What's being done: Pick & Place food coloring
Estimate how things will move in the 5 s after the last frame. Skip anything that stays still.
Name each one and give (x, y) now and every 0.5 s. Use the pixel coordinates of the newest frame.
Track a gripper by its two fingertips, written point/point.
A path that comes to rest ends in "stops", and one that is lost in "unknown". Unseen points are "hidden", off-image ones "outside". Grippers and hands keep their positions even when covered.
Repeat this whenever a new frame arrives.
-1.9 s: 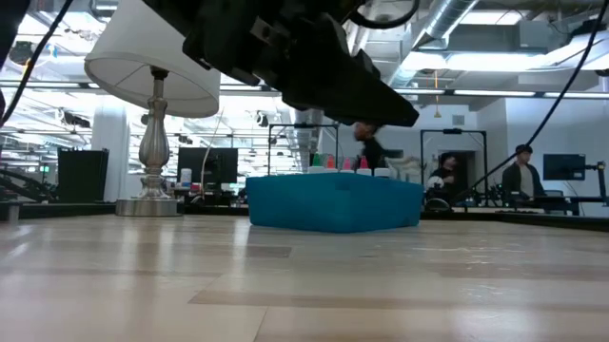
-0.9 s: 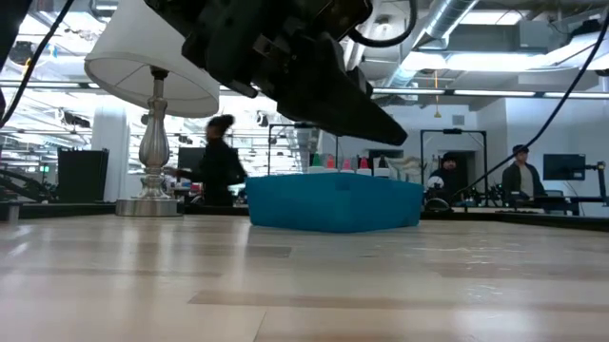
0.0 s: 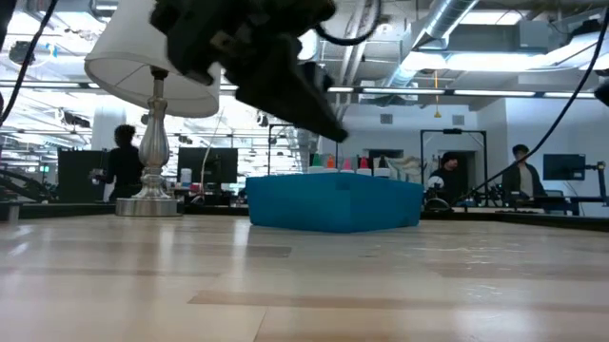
small dark food coloring bottle: hidden (507, 121) (429, 119) (392, 143) hidden hidden hidden hidden hidden hidden hidden
robot's left gripper: (346, 139)/(339, 136) (271, 133)/(266, 132) (251, 142)/(248, 142) (253, 142)/(250, 142) (253, 142)/(250, 142) (253, 142)/(250, 142) (253, 142)/(251, 142) (253, 142)/(251, 142) (253, 141)/(251, 140) (257, 135)/(254, 133) (259, 127)/(256, 124)
robot's right gripper: outside (511, 109)/(505, 111) (428, 110)/(425, 111) (383, 127)/(383, 127) (382, 175)/(383, 175) (380, 177)/(382, 177) (380, 177)/(382, 177) (383, 130)/(384, 132) (499, 111)/(488, 119) outside outside

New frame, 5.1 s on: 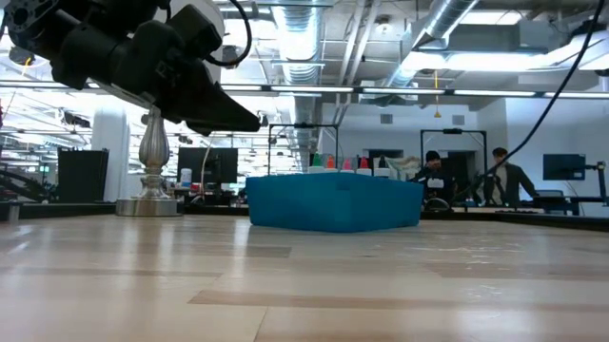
white-capped brown food coloring bottle: hidden hidden hidden (477, 237) (448, 236) (447, 236) (447, 236) (420, 236) (281, 236) (145, 236) (121, 235)
robot's left gripper: (259, 127)/(256, 123) (259, 127)/(256, 124) (256, 130)/(252, 126) (256, 125)/(252, 119) (252, 117)/(245, 110) (263, 143)/(256, 140) (243, 168)/(235, 167) (243, 169)/(235, 168) (235, 152)/(222, 146) (150, 217)/(131, 213) (92, 232)/(72, 228)
robot's right gripper: outside outside outside outside (555, 200)/(545, 198) (470, 207)/(465, 206) (469, 239)/(464, 236) (442, 246)/(437, 243) (420, 238)/(416, 236) (442, 238)/(437, 236) (446, 240)/(441, 237)

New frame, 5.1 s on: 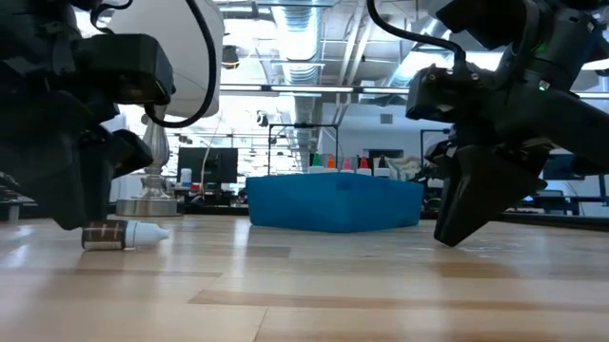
white-capped brown food coloring bottle: (122, 235) (124, 234) (124, 234) (130, 234) (150, 233) (167, 234) (170, 234) (193, 234) (207, 233) (196, 231) (188, 229)
robot's left gripper: (96, 232)/(76, 227) (145, 221)/(121, 209) (141, 225)/(125, 209) (134, 248)/(111, 243) (141, 228)/(120, 230) (157, 219)/(128, 222) (192, 201)/(158, 209) (201, 240)/(165, 250) (230, 215)/(197, 222) (211, 226)/(178, 230) (210, 229)/(180, 233)

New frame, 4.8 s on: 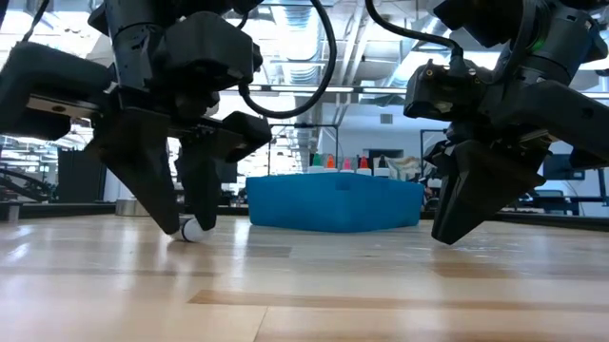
white-capped brown food coloring bottle: (188, 229) (187, 229) (185, 229) (183, 229) (180, 229) (178, 229) (176, 229) (176, 229) (224, 178) (286, 124) (304, 121)
robot's left gripper: (205, 229)/(173, 232) (214, 228)/(185, 233) (221, 205)/(194, 207) (205, 235)/(180, 239) (204, 240)/(179, 245) (189, 242)/(163, 247) (184, 243)/(162, 247) (182, 244)/(167, 247) (238, 201)/(229, 205) (309, 109)/(309, 112) (313, 112)/(316, 111)
robot's right gripper: (447, 239)/(442, 237) (447, 239)/(442, 237) (447, 238)/(441, 237) (444, 237)/(439, 235) (445, 236)/(440, 235) (445, 236)/(440, 235) (445, 236)/(440, 235) (445, 236)/(440, 235) (447, 238)/(442, 237) (459, 243)/(452, 242) (468, 246)/(461, 244)

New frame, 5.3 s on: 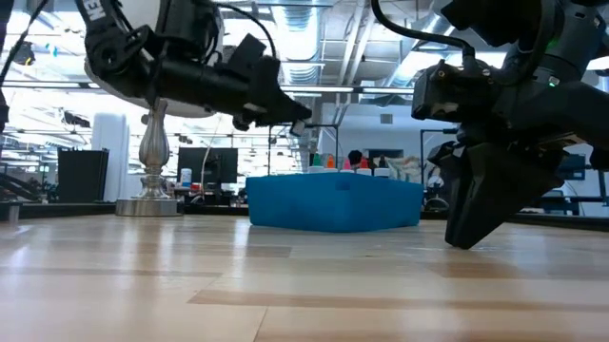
white-capped brown food coloring bottle: (300, 123) (296, 151) (280, 169) (275, 178) hidden hidden hidden hidden hidden hidden hidden
robot's left gripper: (307, 115)/(310, 114) (302, 146)/(306, 146) (288, 164)/(291, 163) (281, 171)/(284, 171) (285, 160)/(291, 160) (296, 95)/(300, 92) (284, 98)/(284, 94) (254, 84)/(253, 80) (241, 90)/(240, 86) (232, 76)/(229, 71) (217, 59)/(213, 53)
robot's right gripper: (465, 246)/(458, 244) (466, 246)/(459, 244) (466, 246)/(459, 244) (465, 245)/(458, 244) (462, 244)/(455, 242) (426, 194)/(419, 191) (389, 58)/(387, 59) (417, 65)/(416, 67) (428, 92)/(427, 94) (461, 81)/(459, 84) (481, 53)/(478, 57)

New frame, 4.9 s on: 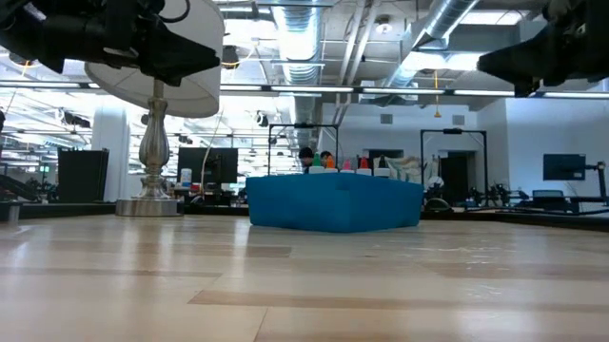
robot's left gripper: (220, 61)/(216, 55) (208, 46)/(204, 38) (200, 45)/(194, 38) (185, 40)/(179, 33) (171, 41)/(163, 32) (150, 25)/(135, 12) (144, 26)/(128, 15) (150, 50)/(136, 41) (150, 60)/(137, 52) (145, 69)/(130, 66) (148, 72)/(134, 68)
robot's right gripper: (480, 63)/(477, 67) (486, 42)/(483, 45) (482, 52)/(480, 55) (483, 49)/(481, 52) (484, 47)/(481, 50) (484, 46)/(481, 49) (486, 43)/(483, 46) (487, 43)/(484, 46) (487, 43)/(484, 47) (486, 52)/(482, 55) (485, 59)/(482, 62)

